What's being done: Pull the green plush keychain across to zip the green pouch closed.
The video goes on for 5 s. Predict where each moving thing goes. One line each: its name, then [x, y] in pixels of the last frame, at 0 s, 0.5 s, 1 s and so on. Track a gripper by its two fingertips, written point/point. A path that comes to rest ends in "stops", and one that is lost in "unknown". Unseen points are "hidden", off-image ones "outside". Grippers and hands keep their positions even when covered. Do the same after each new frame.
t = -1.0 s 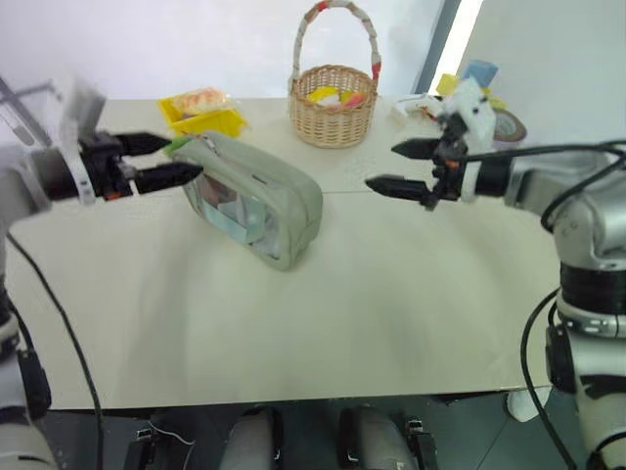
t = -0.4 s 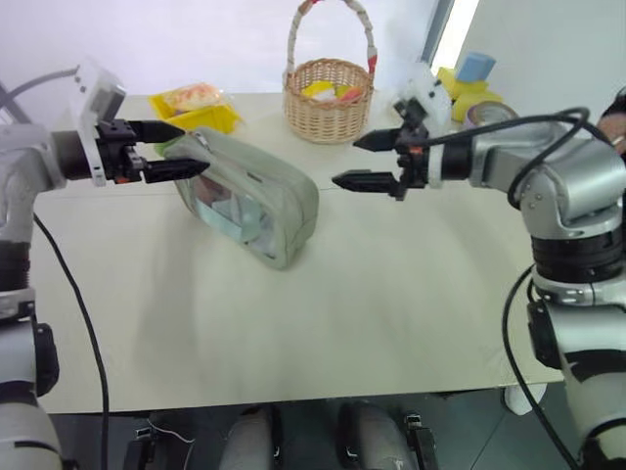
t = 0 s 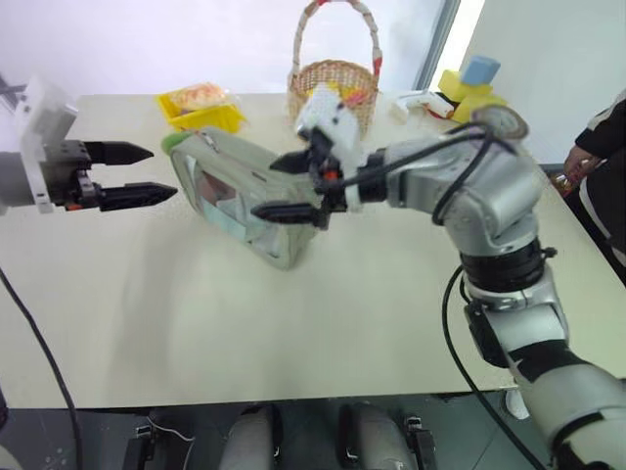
green zipper pouch: [247, 197] [240, 194] [267, 204] stops
green plush keychain: [175, 144] [165, 153] [183, 176] [187, 177] [188, 178] [183, 177] [178, 170] [248, 169] [247, 170] [247, 170] [252, 167]
left gripper: [155, 155]/[179, 190] [158, 164]/[184, 201] [163, 164]/[189, 200] [156, 155]/[184, 190] [143, 151]/[175, 182] [157, 163]/[181, 184] [171, 171]/[177, 175] [238, 178]/[243, 184] [199, 158]/[212, 195] [190, 183]/[206, 202] [197, 193]/[209, 203]
right gripper: [269, 166]/[249, 211] [278, 187]/[267, 205] [325, 190]/[319, 212] [315, 180]/[313, 217] [297, 184]/[292, 211] [301, 197]/[297, 208] [301, 198]/[297, 209] [299, 196]/[294, 207] [299, 194]/[294, 205] [298, 194]/[293, 206] [296, 164]/[292, 201]

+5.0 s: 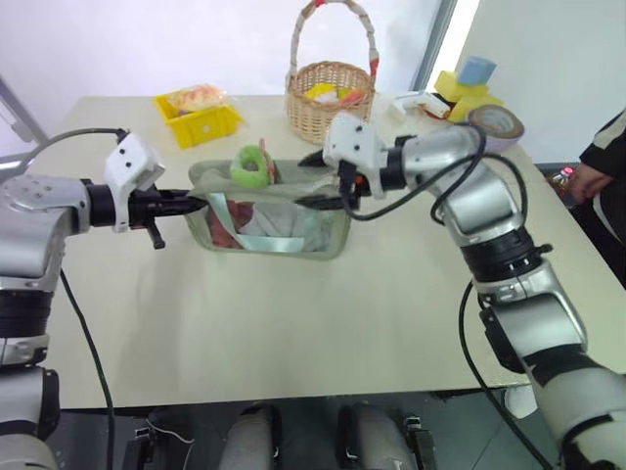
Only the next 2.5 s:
green plush keychain: [252, 167] [252, 167] [277, 157] [375, 122] hidden hidden
right gripper: [296, 164]/[292, 201] [238, 161]/[233, 201] [278, 160]/[273, 172] [370, 138]/[366, 146] [357, 197]/[353, 205] [353, 224]/[349, 233]

